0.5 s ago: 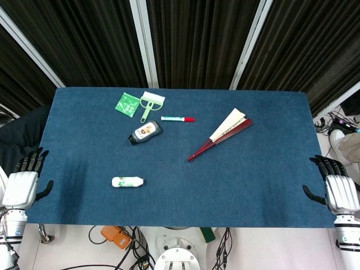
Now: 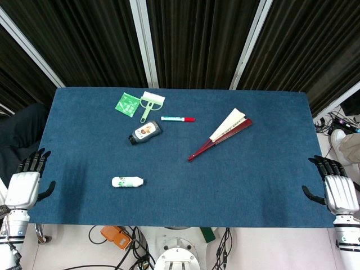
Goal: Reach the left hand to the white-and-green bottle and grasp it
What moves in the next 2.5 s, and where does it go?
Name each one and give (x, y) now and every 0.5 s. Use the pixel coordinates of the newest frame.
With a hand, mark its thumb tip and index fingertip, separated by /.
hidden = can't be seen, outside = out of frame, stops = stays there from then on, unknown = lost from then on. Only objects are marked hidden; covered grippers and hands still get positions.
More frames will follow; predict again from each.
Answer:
left robot hand: (54, 182)/(50, 152) (91, 184)/(92, 156) (113, 186)/(116, 158) (118, 191)/(121, 164) (124, 189)/(129, 168) (120, 186)/(123, 173)

